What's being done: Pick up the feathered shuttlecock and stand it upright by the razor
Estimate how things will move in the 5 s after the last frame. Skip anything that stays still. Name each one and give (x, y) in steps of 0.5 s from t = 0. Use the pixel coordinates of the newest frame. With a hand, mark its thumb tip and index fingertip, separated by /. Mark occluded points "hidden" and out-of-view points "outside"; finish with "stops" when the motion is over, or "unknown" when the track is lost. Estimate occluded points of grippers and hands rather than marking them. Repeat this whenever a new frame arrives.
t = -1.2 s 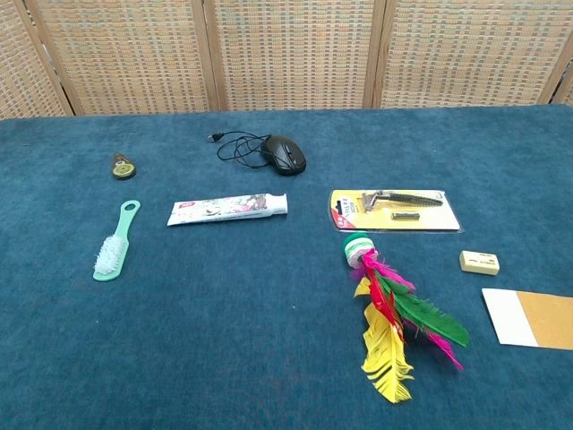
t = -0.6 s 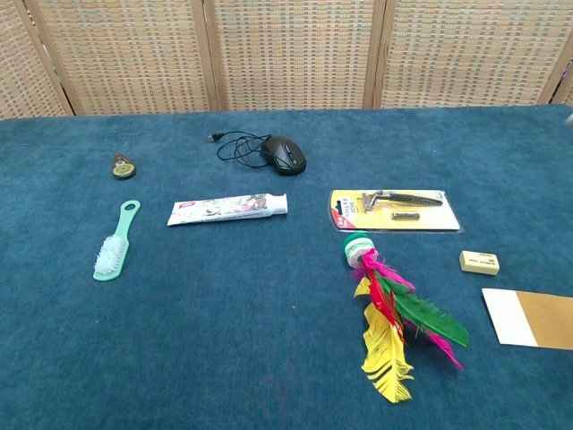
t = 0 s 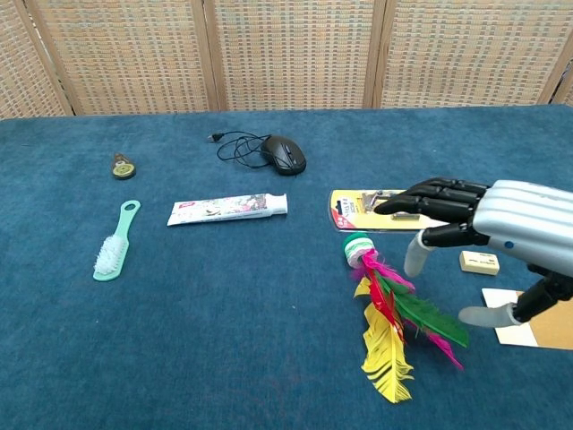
colorful feathered shuttlecock: (396, 316) (396, 316) (396, 316) (393, 316) (395, 316) (392, 315) (361, 268) (339, 220) (341, 199) (344, 194) (347, 196)
five-fingered robot hand: (462, 315)/(411, 273) (437, 327)/(389, 294) (471, 305)/(421, 271) (459, 328)/(414, 299) (445, 319)/(419, 307) (433, 310)/(419, 305) (394, 248)/(379, 235) (362, 193)/(350, 180) (360, 183)/(357, 176) (371, 184)/(368, 176) (371, 180)/(368, 172)

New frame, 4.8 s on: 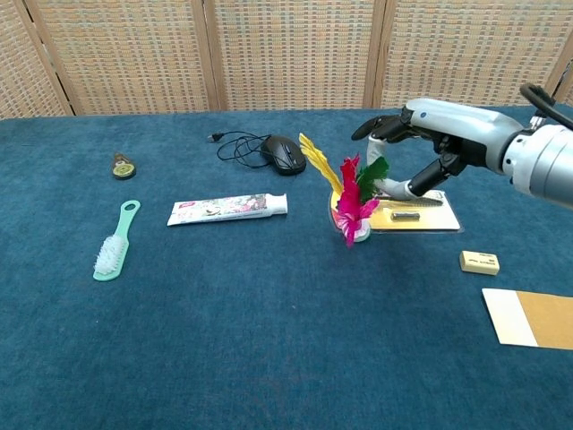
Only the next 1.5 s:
colorful feathered shuttlecock: (349, 191) (344, 202) (347, 215) (357, 211)
five-fingered robot hand: (374, 182)/(372, 175) (367, 178)/(365, 168) (379, 208)/(347, 132) (492, 165)/(449, 60)

